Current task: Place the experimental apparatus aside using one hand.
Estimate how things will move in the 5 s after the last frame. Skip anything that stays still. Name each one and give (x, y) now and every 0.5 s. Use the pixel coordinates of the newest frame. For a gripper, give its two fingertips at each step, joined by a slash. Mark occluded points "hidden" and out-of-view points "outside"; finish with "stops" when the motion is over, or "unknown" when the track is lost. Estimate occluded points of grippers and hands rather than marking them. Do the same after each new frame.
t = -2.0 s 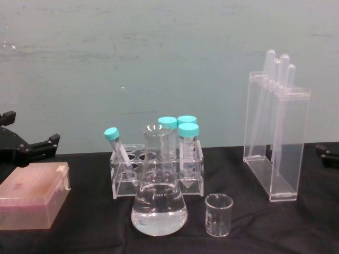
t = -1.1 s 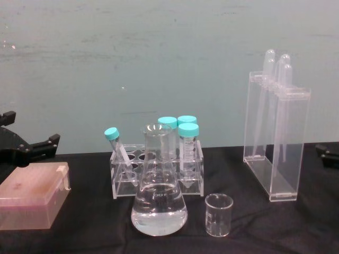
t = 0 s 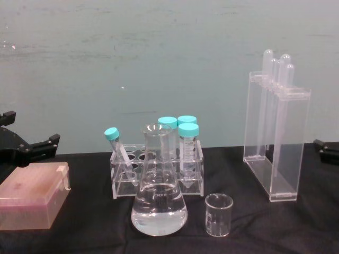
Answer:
robot's right gripper: (319, 145)/outside (310, 136)/outside (289, 123)/(333, 106) (284, 106)/(332, 94) (275, 97)/(324, 88) (269, 90)/(318, 83) (267, 87)/(315, 80) (261, 86)/(307, 79) (264, 88)/(310, 82) (261, 90)/(306, 84) (257, 90)/(302, 85)

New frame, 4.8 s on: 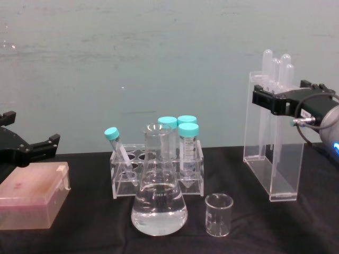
clear acrylic rack with pipettes: (276, 130) (276, 130) (276, 130) (275, 130) (274, 130) (274, 130) (274, 130) (269, 130) (269, 130) (274, 128) (284, 123)
robot's right gripper: (258, 91)/(303, 85) (257, 90)/(302, 85) (255, 91)/(299, 85) (252, 91)/(296, 85) (253, 89)/(297, 82) (253, 89)/(297, 83) (255, 89)/(296, 83) (262, 88)/(288, 84) (262, 88)/(288, 84) (266, 84)/(293, 80) (273, 77)/(300, 74)

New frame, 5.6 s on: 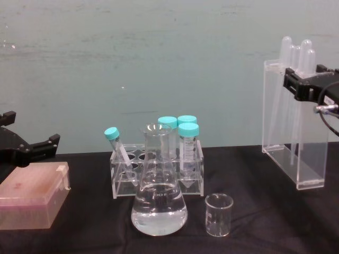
clear acrylic rack with pipettes: (297, 117) (314, 116) (326, 117) (335, 118) (338, 119) (338, 121) (338, 123) stops
robot's right gripper: (290, 73)/(317, 70) (308, 71)/(334, 68) (329, 72)/outside outside outside outside outside outside outside outside outside

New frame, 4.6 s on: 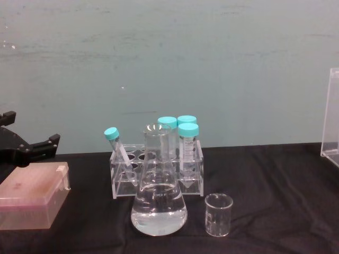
robot's right gripper: outside outside outside outside outside outside outside outside outside (304, 42)/outside (262, 67)/(299, 51)

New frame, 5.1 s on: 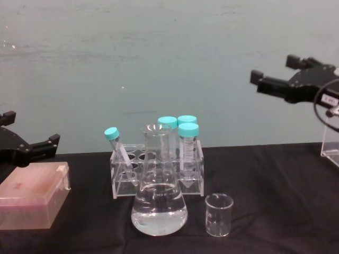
robot's right gripper: (254, 75)/(289, 59) (235, 99)/(266, 84) (221, 125)/(248, 106) (215, 152)/(236, 126) (211, 167)/(229, 141) (206, 177)/(225, 153) (204, 188)/(222, 163) (203, 200)/(220, 173) (203, 209)/(218, 181) (201, 210)/(216, 183) (200, 215)/(215, 187)

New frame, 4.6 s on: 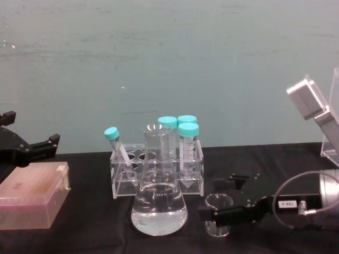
small glass beaker: (219, 215) (219, 215) (219, 215) (219, 215) (219, 214) (219, 213) (220, 212) (221, 208) (230, 188) (254, 159) (270, 149)
robot's right gripper: (201, 211)/(216, 183) (200, 215)/(215, 187) (199, 214)/(214, 187) (200, 215)/(215, 188) (200, 215)/(215, 188) (200, 214)/(214, 189) (203, 208)/(211, 194) (204, 206)/(212, 193) (213, 188)/(222, 175) (238, 155)/(251, 146) (255, 144)/(269, 137)

